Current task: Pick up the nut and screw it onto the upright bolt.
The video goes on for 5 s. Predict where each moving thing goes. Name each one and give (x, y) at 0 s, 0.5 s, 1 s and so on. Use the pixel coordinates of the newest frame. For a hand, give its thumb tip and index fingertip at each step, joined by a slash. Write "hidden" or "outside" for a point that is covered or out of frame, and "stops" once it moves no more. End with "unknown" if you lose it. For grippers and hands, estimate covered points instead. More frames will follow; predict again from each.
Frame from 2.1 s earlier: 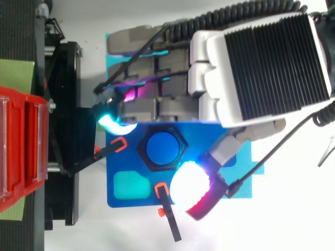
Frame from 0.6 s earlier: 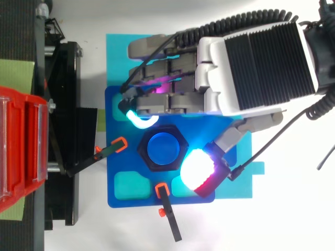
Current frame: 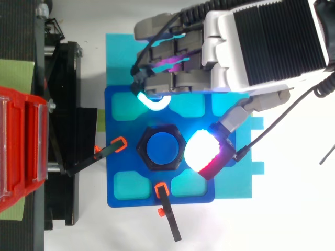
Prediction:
five-fingered robot hand: (197, 159)/(155, 103) (187, 184)/(126, 120) (186, 200)/(129, 138) (189, 191)/(135, 132) (194, 173)/(153, 120) (196, 165)/(160, 112) (193, 174)/(139, 116) (186, 205)/(122, 141) (203, 198)/(138, 130) (269, 159)/(225, 84) (334, 120)/(312, 38)

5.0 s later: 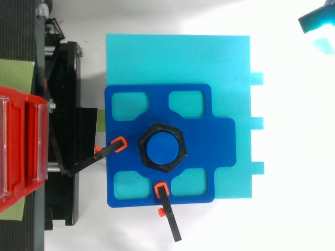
five-fingered robot hand: (334, 120)/(312, 38) (334, 146)/(315, 69) (334, 163)/(302, 87) (334, 173)/(292, 96) (334, 180)/(293, 106) (334, 180)/(294, 104) (334, 180)/(296, 105) (334, 180)/(301, 107) (334, 180)/(305, 105) (334, 180)/(309, 104) (334, 180)/(310, 105)

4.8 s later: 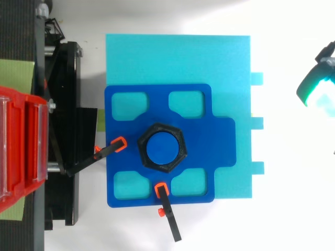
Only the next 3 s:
five-fingered robot hand: (334, 180)/(310, 105) (334, 180)/(310, 105) (334, 180)/(312, 106) (334, 180)/(312, 106) (334, 180)/(313, 107) (334, 178)/(307, 100) (334, 173)/(291, 92)

